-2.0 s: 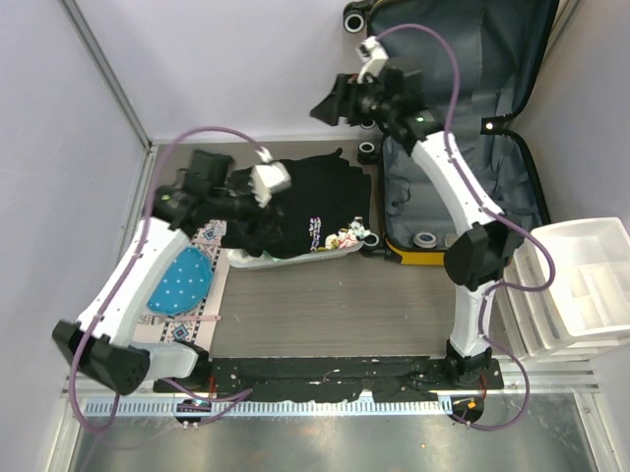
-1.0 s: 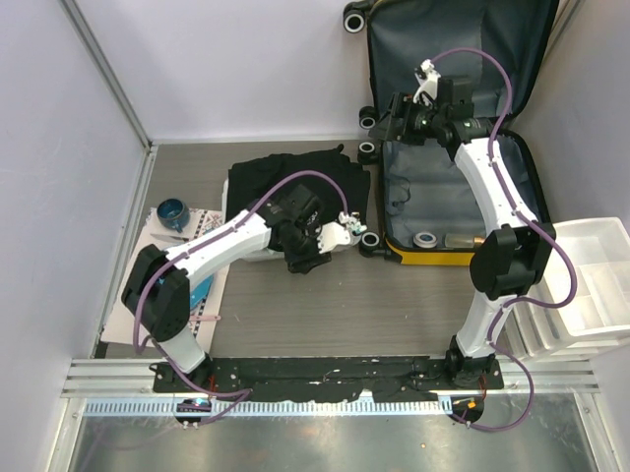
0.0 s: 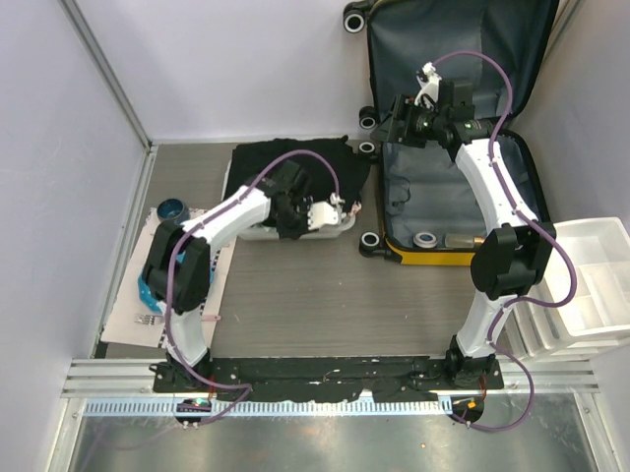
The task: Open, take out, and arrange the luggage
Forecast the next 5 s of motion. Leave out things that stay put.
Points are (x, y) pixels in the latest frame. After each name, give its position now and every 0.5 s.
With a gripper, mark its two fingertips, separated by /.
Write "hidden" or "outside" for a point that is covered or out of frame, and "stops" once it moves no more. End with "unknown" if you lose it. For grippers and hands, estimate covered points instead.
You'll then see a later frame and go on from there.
white laundry basket: (291, 198) (248, 168) (189, 165) (174, 165) stops
black printed T-shirt: (296, 182) (253, 151) (190, 145) (175, 147) stops
robot's left gripper: (296, 233)/(296, 237) (262, 189)/(262, 192) (200, 191)/(201, 195) (179, 173)/(189, 201) (198, 148)/(212, 181) (256, 186)/(267, 214) (261, 182)/(273, 209) (266, 179)/(279, 204) (284, 178)/(300, 199) (308, 189)/(322, 212) (334, 191)/(344, 213)
robot's right gripper: (373, 136)/(393, 139) (375, 138)/(395, 142) (379, 141)/(399, 145) (384, 147)/(404, 150) (441, 167)/(467, 161) (472, 224)/(494, 212) (469, 262)/(486, 248) (452, 254)/(465, 243) (448, 195)/(466, 182) (511, 178)/(540, 168) (544, 230)/(584, 231)

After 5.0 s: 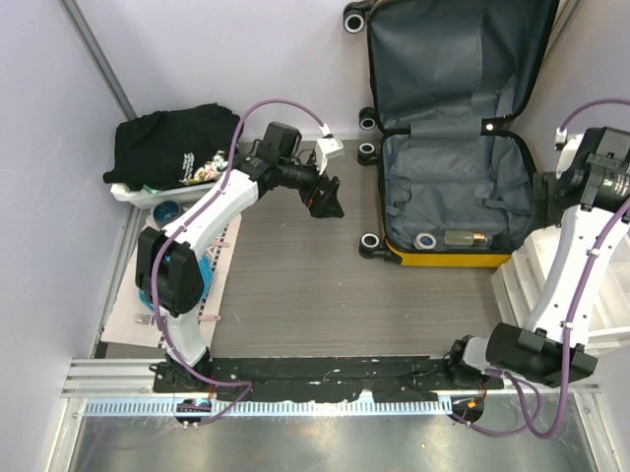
frosted bottle with gold cap: (467, 238) (467, 238) (467, 238) (467, 238) (467, 239) (440, 205) (406, 184) (368, 216) (352, 218) (345, 224) (344, 227)
robot's left gripper: (333, 191)/(344, 213) (345, 194)/(354, 217) (337, 183)/(348, 203) (334, 173)/(347, 192) (335, 170)/(348, 188) (334, 167)/(347, 186) (343, 175)/(340, 210) (346, 200)/(340, 229) (356, 206)/(349, 230) (356, 216)/(351, 233) (355, 222)/(351, 233)
robot's right gripper: (545, 225)/(586, 225) (501, 194)/(531, 190) (468, 228)/(482, 211) (462, 243)/(467, 230) (462, 251)/(465, 240) (456, 212)/(463, 202) (392, 192)/(398, 186) (355, 218)/(360, 220) (341, 209)/(346, 218) (332, 214)/(337, 224) (334, 216)/(338, 226)

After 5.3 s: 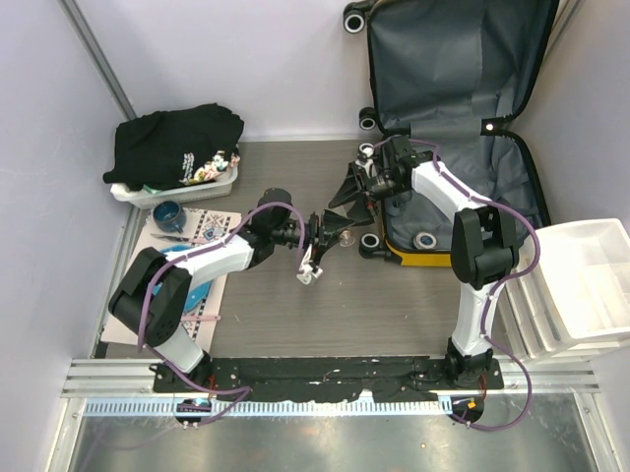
frosted bottle with gold cap: (344, 228) (343, 230) (343, 230) (345, 232) (348, 236) (348, 222) (340, 154) (353, 165) (365, 185) (384, 185) hidden
robot's left gripper: (354, 226)/(349, 235) (354, 228)/(349, 236) (353, 226)/(349, 234) (355, 219)/(349, 233) (353, 222)/(349, 231) (352, 216)/(349, 229) (342, 149)/(348, 162) (358, 169)/(362, 178) (371, 182)/(373, 193) (371, 178)/(376, 202) (359, 175)/(366, 205)
robot's right gripper: (329, 207)/(338, 226) (329, 205)/(337, 218) (330, 206)/(335, 214) (333, 212)/(338, 220) (336, 218)/(341, 226) (346, 169)/(356, 181) (393, 133)/(409, 129) (363, 156)/(381, 142) (360, 173)/(374, 159) (368, 172)/(377, 164) (462, 180)/(480, 175)

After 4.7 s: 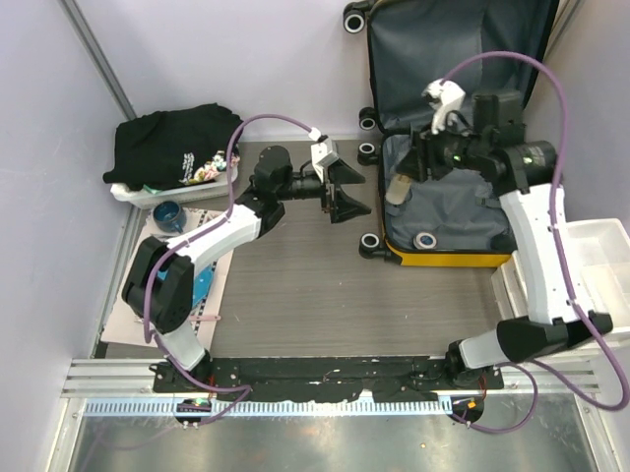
robot's left gripper: (364, 180)/(371, 208) (358, 176)/(366, 205) (386, 173)/(393, 205) (394, 180)/(397, 210) (394, 172)/(395, 201) (393, 171)/(394, 199) (391, 169)/(393, 197) (393, 167)/(396, 194) (384, 167)/(389, 191) (346, 162)/(355, 184) (336, 155)/(346, 175)
robot's right gripper: (399, 168)/(411, 161) (534, 214)/(557, 215) (600, 234)/(623, 243) outside outside outside outside outside (599, 189)/outside (467, 195)/(489, 182) (442, 243)/(450, 228)

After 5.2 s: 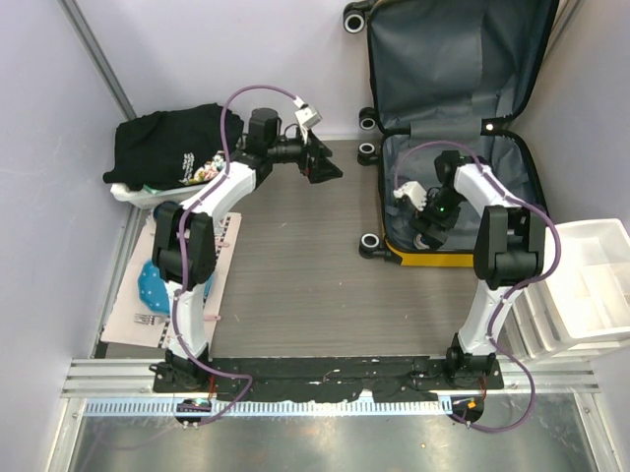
round jar with blue lid: (425, 241) (427, 239) (426, 220) (425, 179) (408, 183) (396, 198) (395, 205) (395, 211) (390, 216) stops
robot's left gripper: (332, 154)/(343, 173) (326, 152)/(337, 166) (326, 148)/(337, 163) (335, 158)/(345, 176) (373, 175)/(377, 213) (394, 178)/(401, 223) (397, 185)/(404, 220) (399, 194)/(405, 227) (391, 201)/(396, 231) stops
robot's right gripper: (432, 249)/(441, 231) (423, 251)/(431, 238) (433, 234)/(438, 228) (419, 175)/(428, 171) (391, 179)/(395, 180) (380, 193)/(383, 192) (378, 200)/(379, 199) (375, 203)/(380, 202) (393, 189)/(413, 185) (395, 202)/(419, 197) (383, 209)/(408, 201)

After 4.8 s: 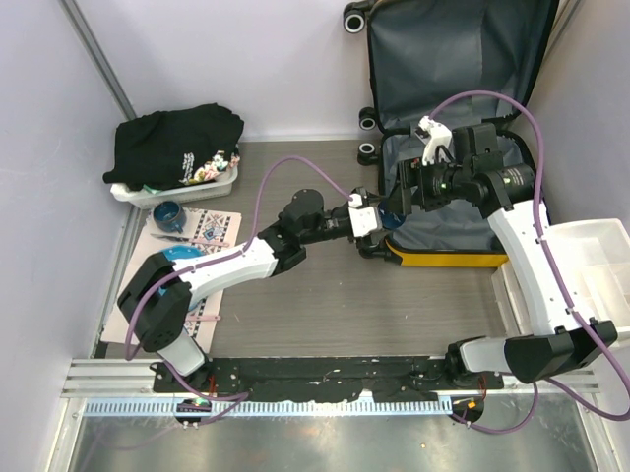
round jar with blue lid: (390, 214) hidden hidden hidden hidden hidden hidden (571, 254) hidden (572, 254) (572, 254)
robot's left gripper: (388, 201)/(395, 229) (389, 198)/(396, 226) (389, 198)/(397, 225) (389, 197)/(397, 224) (374, 190)/(386, 229) (374, 196)/(385, 236) (375, 198)/(385, 238) (371, 197)/(382, 236) (346, 174)/(363, 207) (333, 173)/(350, 202) (323, 161)/(342, 182)
robot's right gripper: (385, 207)/(410, 200) (381, 213)/(406, 204) (380, 215)/(405, 205) (381, 214)/(404, 204) (447, 194)/(476, 188) (552, 236)/(591, 238) (560, 256)/(596, 253) (571, 243)/(617, 238) (496, 186)/(531, 172) (463, 233)/(475, 218) (473, 261)/(479, 244)

